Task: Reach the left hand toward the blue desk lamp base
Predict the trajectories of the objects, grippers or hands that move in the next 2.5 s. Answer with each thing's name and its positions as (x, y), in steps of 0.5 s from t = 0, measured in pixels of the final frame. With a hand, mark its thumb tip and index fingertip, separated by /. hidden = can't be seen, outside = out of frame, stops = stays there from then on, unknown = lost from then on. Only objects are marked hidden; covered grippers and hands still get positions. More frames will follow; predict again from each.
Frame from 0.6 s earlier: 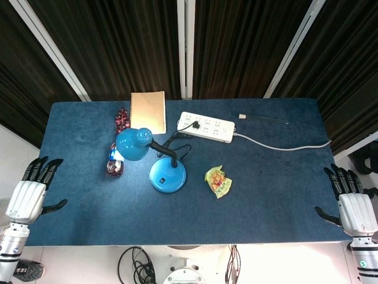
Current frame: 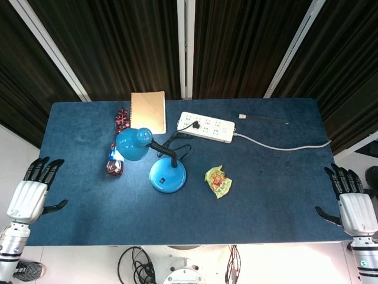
left robot hand: (67, 201)/(64, 160) (96, 206)/(102, 167) (141, 215)/(157, 180) (149, 209)/(165, 180) (151, 207)/(166, 180) (152, 206)/(167, 180)
right robot hand: (316, 207)/(325, 168) (314, 208)/(323, 168) (320, 208)/(331, 169) (324, 207)/(336, 168) stops

